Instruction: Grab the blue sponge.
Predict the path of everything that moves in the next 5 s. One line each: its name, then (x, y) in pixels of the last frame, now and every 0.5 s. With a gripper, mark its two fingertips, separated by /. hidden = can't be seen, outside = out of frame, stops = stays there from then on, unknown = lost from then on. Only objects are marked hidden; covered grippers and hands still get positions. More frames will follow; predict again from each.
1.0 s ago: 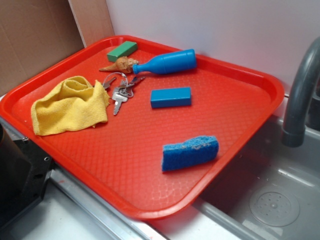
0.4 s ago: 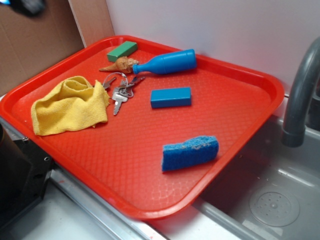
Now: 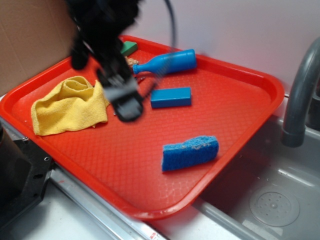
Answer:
blue sponge: (190, 154) (190, 154) (190, 154) (190, 154) (191, 155) (206, 121) (231, 85) stops
robot's right gripper: (120, 79)/(133, 113) (139, 95)/(152, 133) (158, 119)/(170, 156) (164, 155)/(174, 190) (165, 162)/(171, 187) (157, 113)/(162, 123) (151, 85)/(159, 102) (145, 81)/(169, 111) (166, 79)/(194, 105) (170, 80)/(205, 105) (175, 83)/(219, 93)

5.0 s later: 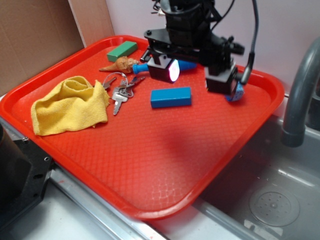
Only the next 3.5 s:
blue sponge: (231, 84) (231, 84) (231, 84) (222, 80) (177, 61) (128, 28) (91, 9) (69, 12)
blue rectangular block: (171, 97) (171, 97) (171, 97) (169, 98) (160, 99) stops
robot's right gripper: (175, 83)/(219, 93) (195, 87)/(240, 83) (210, 94)/(253, 92) (213, 94)/(249, 95) (176, 71)/(195, 75) (115, 41)/(128, 46) (78, 18)/(92, 23) (69, 19)/(88, 23)

